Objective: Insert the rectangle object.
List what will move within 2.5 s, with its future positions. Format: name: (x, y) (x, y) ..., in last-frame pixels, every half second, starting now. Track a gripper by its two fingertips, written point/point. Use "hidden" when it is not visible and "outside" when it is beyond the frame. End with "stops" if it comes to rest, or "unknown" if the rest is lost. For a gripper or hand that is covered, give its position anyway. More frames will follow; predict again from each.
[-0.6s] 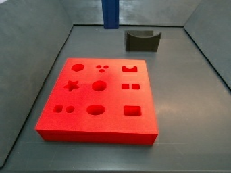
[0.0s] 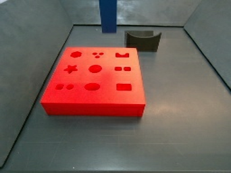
blue rectangular block: (108, 2) (112, 10) (124, 25) (139, 37) (128, 49) (126, 59)
gripper: outside outside (138, 3)/(112, 4) (151, 19)/(127, 19) (140, 34)/(118, 34) (136, 46)/(116, 45)

